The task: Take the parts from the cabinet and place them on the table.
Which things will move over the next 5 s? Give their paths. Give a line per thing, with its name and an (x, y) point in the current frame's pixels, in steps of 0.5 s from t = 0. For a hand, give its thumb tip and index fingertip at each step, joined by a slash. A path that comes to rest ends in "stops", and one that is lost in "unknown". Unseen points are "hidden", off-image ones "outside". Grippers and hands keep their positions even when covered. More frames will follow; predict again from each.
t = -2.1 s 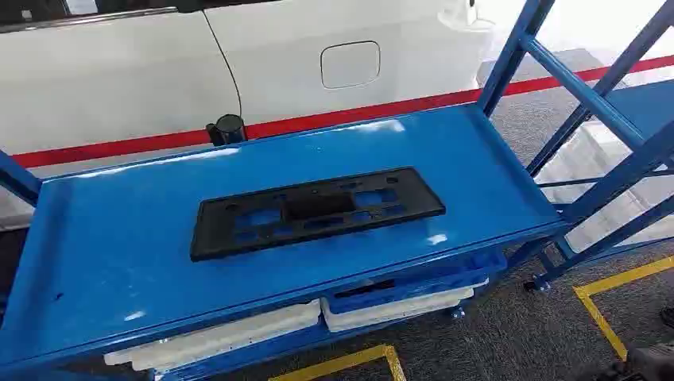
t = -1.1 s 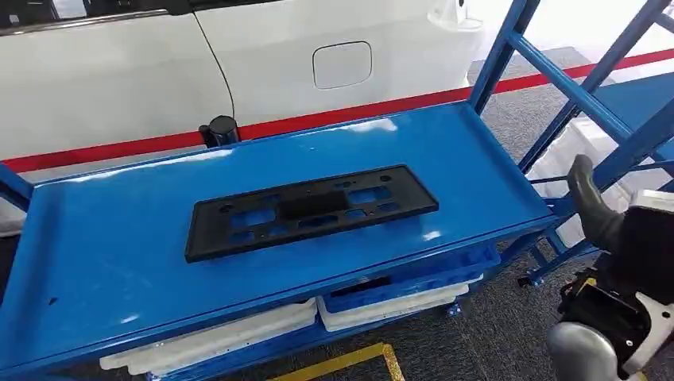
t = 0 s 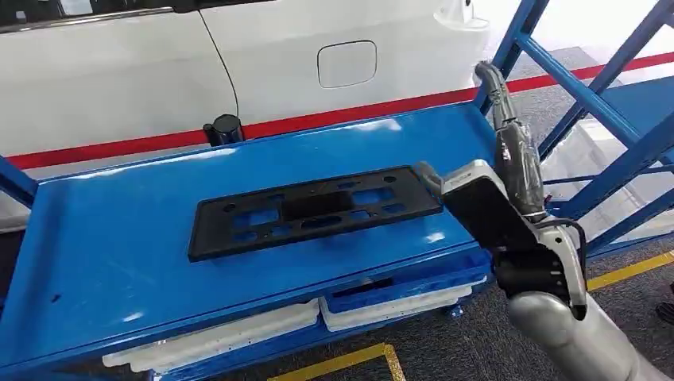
right robot hand: (421, 165)/(479, 66) (378, 203)/(415, 124) (355, 200)/(385, 118) (351, 193)/(378, 101) (354, 214)/(377, 113) (341, 223)/(362, 117) (343, 245)/(360, 142) (345, 255)/(351, 153) (363, 268)/(356, 173) (382, 283)/(363, 202) (388, 286)/(366, 208)

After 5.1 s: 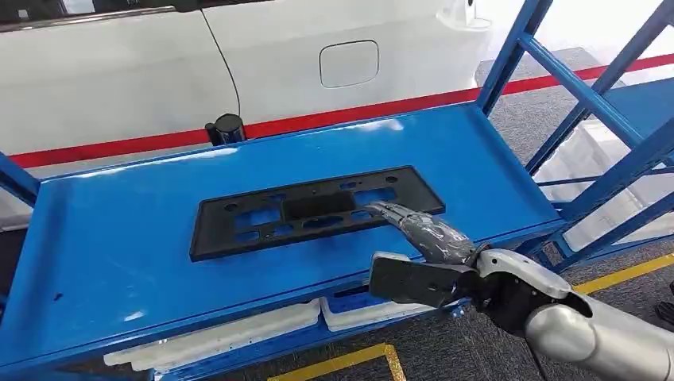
right robot hand: (389, 286)/(366, 207) (399, 269)/(378, 184) (400, 264)/(383, 183) (400, 272)/(382, 192) (400, 276)/(382, 199) (399, 275)/(382, 199) (397, 275)/(381, 200) (396, 276)/(380, 202) (395, 280)/(380, 207) (397, 291)/(382, 218) (397, 288)/(383, 215)

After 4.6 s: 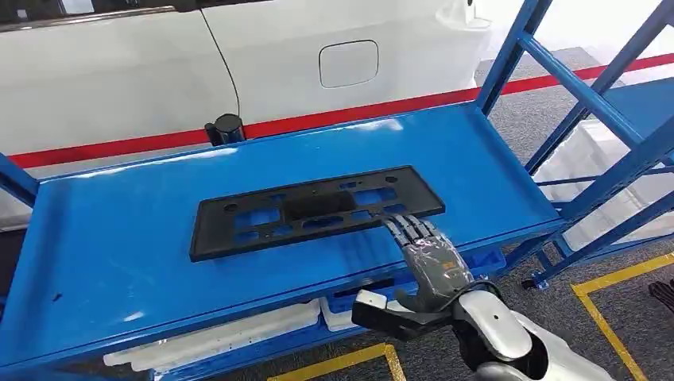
right robot hand: (397, 294)/(382, 220) (396, 286)/(383, 214) (395, 277)/(383, 206) (393, 263)/(380, 191) (402, 252)/(398, 182) (412, 241)/(415, 172) (412, 242)/(417, 175) (410, 246)/(415, 180) (407, 248)/(412, 183) (404, 249)/(408, 184) (400, 249)/(403, 185)

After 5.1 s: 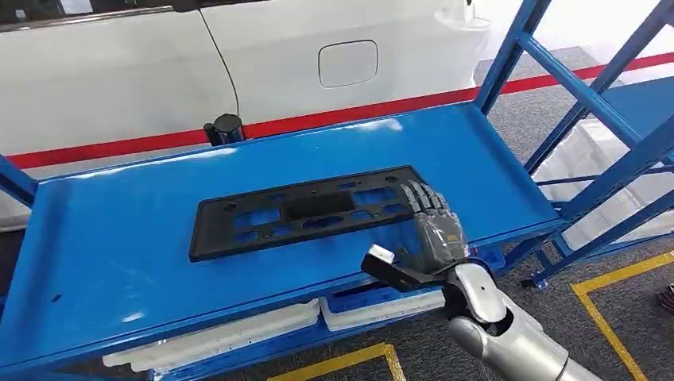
black license plate holder: (315, 213) (315, 213) (315, 213) (315, 213) (318, 213) (323, 213) (327, 214) (323, 203) (316, 190) (308, 175) (305, 131)
right robot hand: (399, 249)/(402, 185) (385, 246)/(388, 181) (376, 243)/(378, 178) (373, 240)/(375, 177) (381, 237)/(385, 182) (392, 233)/(399, 188) (402, 228)/(412, 195) (404, 219)/(408, 197) (406, 212)/(408, 194) (413, 198)/(415, 177) (436, 178)/(433, 155)

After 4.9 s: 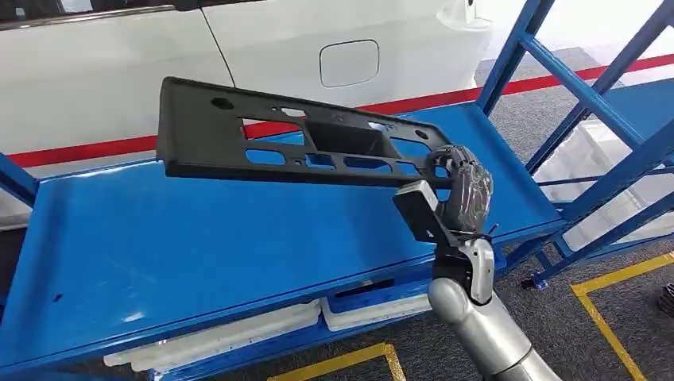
black license plate holder: (303, 140) (314, 93) (397, 86) (480, 80) (563, 74) (569, 74) (575, 80) (563, 86) (566, 96) (570, 106) (565, 112)
right robot hand: (431, 182)/(430, 158) (455, 164)/(449, 144) (473, 165)/(475, 149) (491, 166)/(502, 155) (510, 166)/(529, 160) (514, 161)/(534, 156) (519, 159)/(538, 159) (493, 159)/(514, 159) (493, 161)/(512, 158) (493, 163)/(510, 158) (485, 169)/(503, 161)

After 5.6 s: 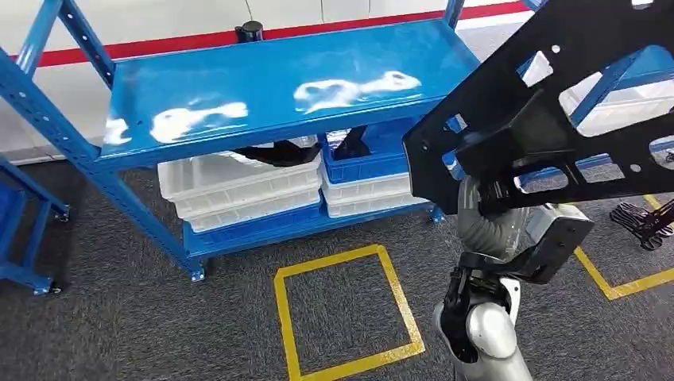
black license plate holder: (554, 116) (563, 121) (554, 123) (573, 157) (575, 162) (578, 160) (579, 158) (588, 165) (578, 161) stops
right robot hand: (470, 178)/(490, 167) (491, 179)/(509, 168) (481, 165)/(502, 159) (501, 167)/(510, 157) (496, 159)/(503, 152) (499, 155)/(505, 148) (498, 154)/(504, 147) (507, 157)/(513, 150) (496, 153)/(503, 146) (494, 150)/(501, 143) (495, 148)/(501, 141)

